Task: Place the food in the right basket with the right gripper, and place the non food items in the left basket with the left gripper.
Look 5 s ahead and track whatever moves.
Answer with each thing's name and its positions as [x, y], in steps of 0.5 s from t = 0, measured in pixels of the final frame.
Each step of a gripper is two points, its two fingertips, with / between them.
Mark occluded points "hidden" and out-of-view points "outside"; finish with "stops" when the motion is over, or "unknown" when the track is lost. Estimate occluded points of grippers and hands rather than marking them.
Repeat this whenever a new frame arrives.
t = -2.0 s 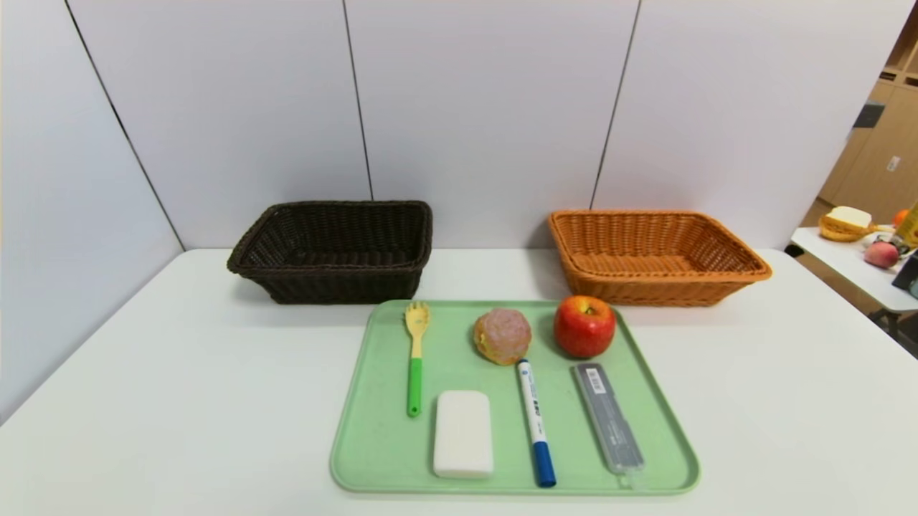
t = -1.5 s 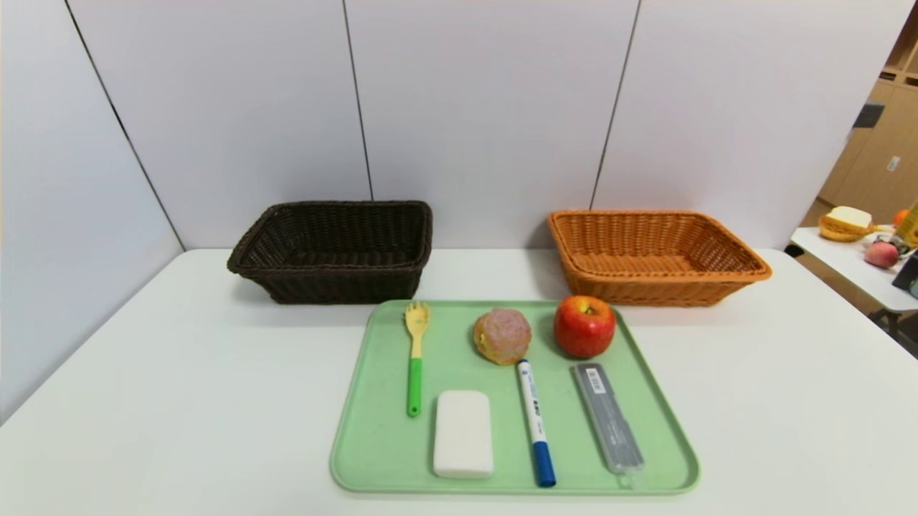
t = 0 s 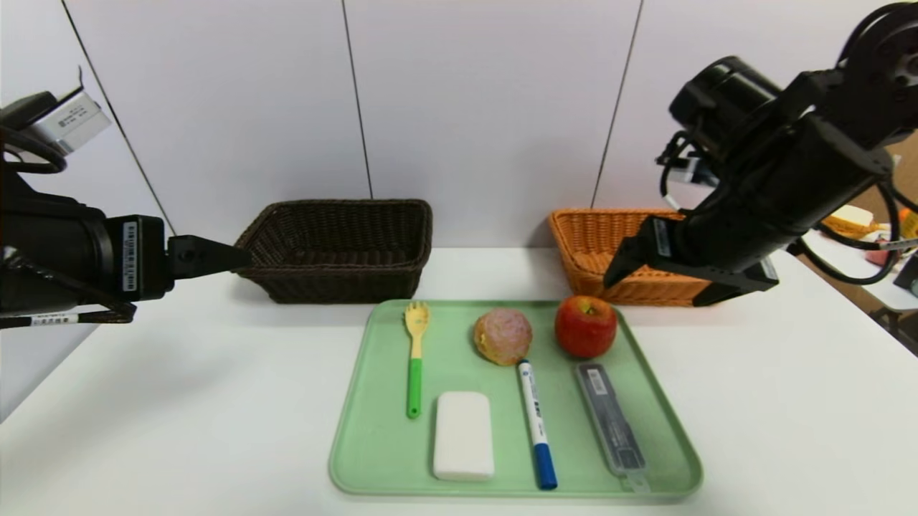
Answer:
red apple: [584, 327] [584, 327] [584, 327] [584, 327] [584, 326] [586, 309] [595, 229] [619, 179] [654, 199] [659, 223] [661, 237]
robot's left gripper: [147, 266]/[234, 256] [188, 284]/[271, 277] [200, 289]/[282, 284] [200, 293]/[282, 289] [202, 297]/[283, 292] [201, 303]/[282, 298] [194, 301]/[276, 293] [186, 300]/[268, 289] [185, 301]/[267, 291] [184, 303]/[266, 292] [186, 311]/[268, 302]
robot's right gripper: [623, 281]/[704, 296] [563, 311]/[636, 318] [562, 318]/[633, 323] [551, 319]/[619, 324] [559, 325]/[608, 329] [558, 320]/[605, 326] [545, 265]/[592, 286] [600, 144]/[640, 171] [632, 187]/[673, 203] [639, 217]/[680, 229] [648, 227]/[688, 239]

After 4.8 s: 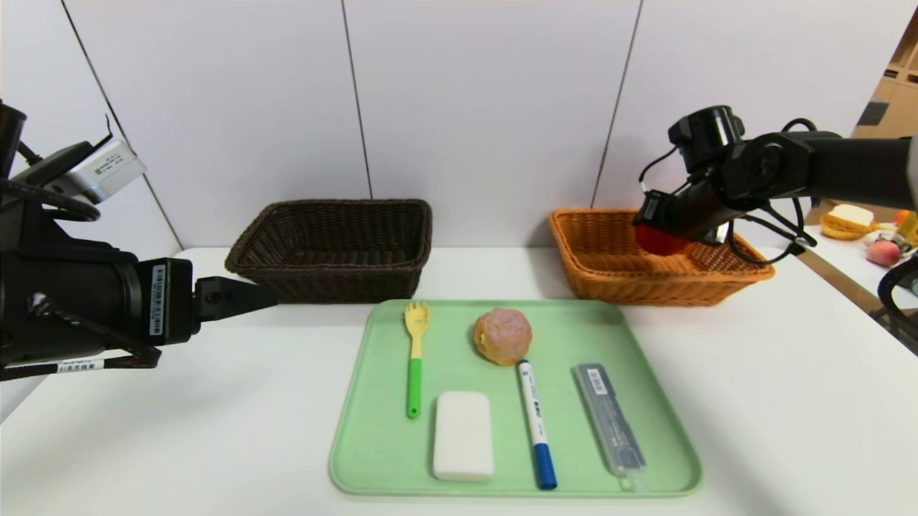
red apple: [661, 232] [660, 244] [660, 249] [661, 252] hidden hidden hidden [661, 252] hidden hidden hidden
robot's left gripper: [186, 307]/[268, 298] [186, 316]/[268, 307] [181, 318]/[264, 309] [170, 328]/[254, 313] [158, 338]/[243, 322] [150, 347]/[235, 332] [149, 352]/[234, 338] [155, 357]/[239, 344] [161, 359]/[245, 346] stops
robot's right gripper: [644, 223]/[685, 235] [644, 230]/[691, 243] [642, 202]/[698, 218] [582, 223]/[659, 241] [566, 358]/[664, 365] [527, 413]/[621, 408] [518, 427]/[605, 418] [539, 406]/[625, 400] [581, 405]/[666, 401] [577, 408]/[658, 408] [585, 413]/[649, 412]

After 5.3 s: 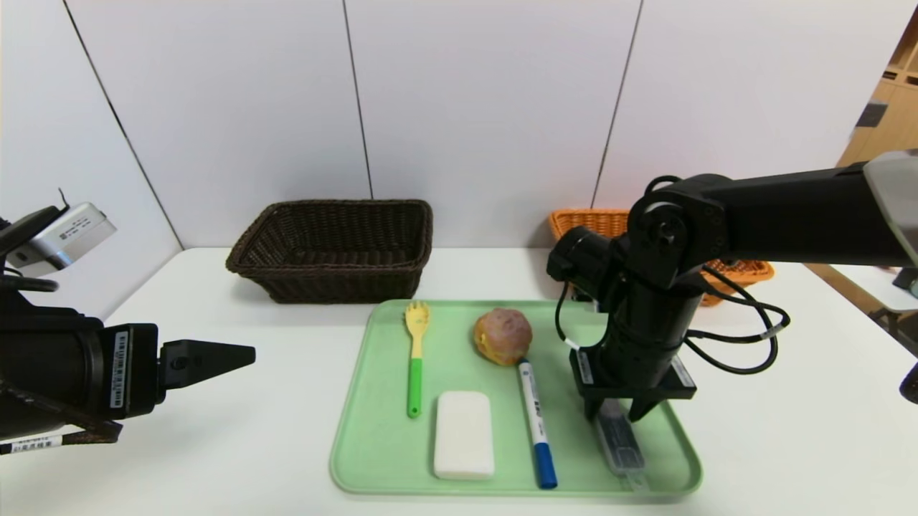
gray plastic case: [610, 420] [618, 415] [566, 289] [474, 130] [424, 131] [400, 189] [397, 206] [388, 232] stops
robot's left gripper: [160, 367]/[244, 355] [161, 370]/[245, 358] [160, 370]/[244, 358] [160, 371]/[244, 358] [159, 378]/[241, 366] [159, 385]/[241, 373] [159, 398]/[242, 389] [153, 410]/[236, 401] [161, 385]/[242, 375] [156, 400]/[237, 392] [151, 412]/[232, 406]
robot's right gripper: [596, 414]/[635, 413] [605, 407]/[629, 407] [556, 276]/[577, 280] [460, 121]/[480, 127] [409, 132]/[428, 133] [390, 189]/[407, 188] [387, 204]/[404, 202] [378, 203]/[418, 198] [415, 156]/[470, 155] [484, 248]/[548, 243] [480, 284]/[546, 282]

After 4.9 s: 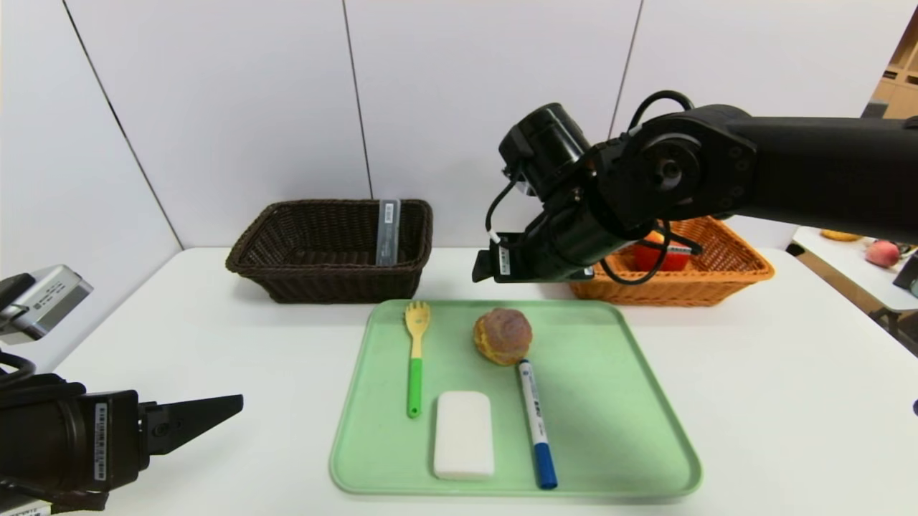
round cream puff: [502, 335] [502, 335] [503, 336] [506, 337] [482, 292] [575, 177] [607, 215] [607, 242] [596, 250] stops
robot's left gripper: [152, 410]/[233, 403] [149, 414]/[230, 408] [149, 417]/[229, 411] [149, 417]/[230, 411] [149, 416]/[230, 411] [150, 415]/[230, 410] [147, 416]/[227, 411] [144, 414]/[225, 408] [142, 398]/[222, 391] [161, 287]/[241, 267] [263, 272]/[351, 245]
robot's right gripper: [481, 277]/[548, 275] [479, 306]/[545, 305] [476, 325]/[540, 323] [489, 333]/[524, 331] [469, 277]/[499, 282] [561, 159]/[592, 163] [605, 217]/[637, 219] [600, 218]/[649, 222] [602, 203]/[658, 209] [631, 155]/[701, 165] [666, 302]/[744, 301]

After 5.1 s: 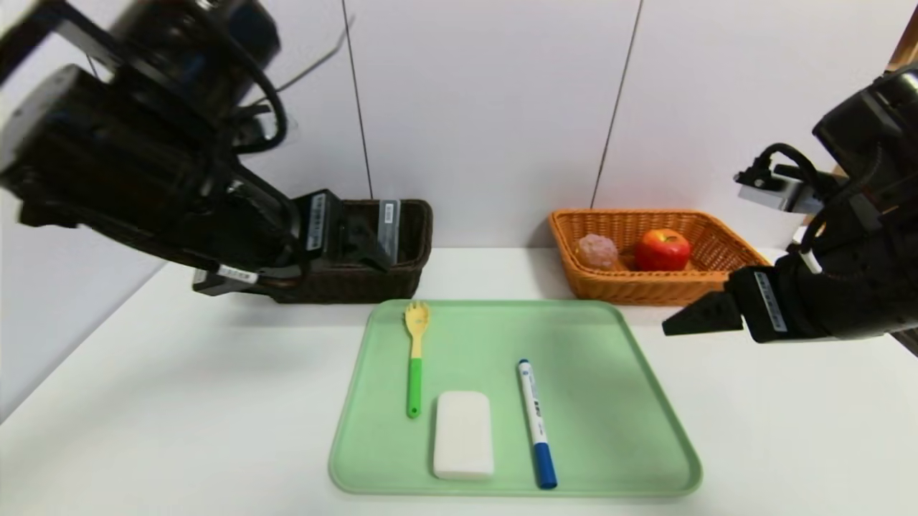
wooden fork with green handle: [416, 357] [416, 357] [416, 357] [416, 357] [417, 357] [419, 357] [430, 338] [472, 269] [461, 222] [370, 207] [325, 206]
robot's left gripper: [295, 289]/[383, 267] [371, 321]/[449, 313] [382, 348]/[454, 346] [385, 359]/[455, 357] [391, 364]/[450, 362] [419, 363]/[424, 363] [425, 360]/[429, 360] [492, 305]/[497, 304] [459, 204]/[463, 202] [347, 192]/[351, 190] [327, 221]/[330, 219]
robot's right gripper: [679, 329]/[758, 325] [694, 352]/[774, 346] [682, 338]/[760, 333] [668, 334]/[744, 330] [669, 344]/[744, 339] [666, 347]/[740, 342] [665, 352]/[739, 347] [670, 358]/[744, 353] stops

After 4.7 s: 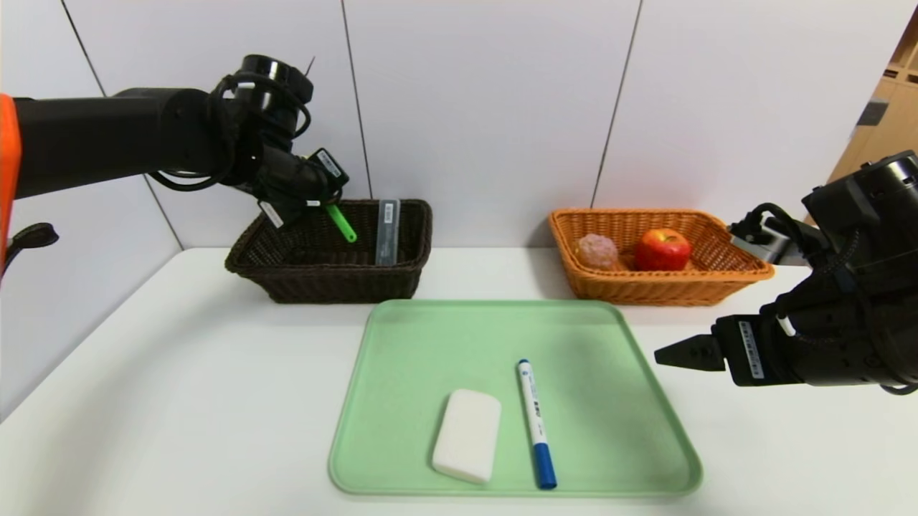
wooden fork with green handle: [327, 201] [322, 210] [318, 220] [318, 239] [321, 258] [321, 258] [321, 258] [321, 258] hidden hidden hidden
robot's left gripper: [328, 205]/[331, 202] [328, 232]/[331, 229] [324, 230]/[327, 228] [312, 233]/[333, 216] [294, 223]/[338, 202] [355, 235]/[424, 219] [396, 335]/[485, 344] [430, 390]/[521, 408] [435, 406]/[522, 426] [433, 416]/[517, 434] [430, 421]/[512, 437]
robot's right gripper: [667, 360]/[741, 354] [667, 363]/[741, 356] [654, 338]/[726, 334] [671, 305]/[750, 308] [674, 259]/[752, 267] [682, 270]/[761, 278] [679, 283]/[757, 290] [672, 291]/[747, 297] [665, 294]/[738, 300] stops

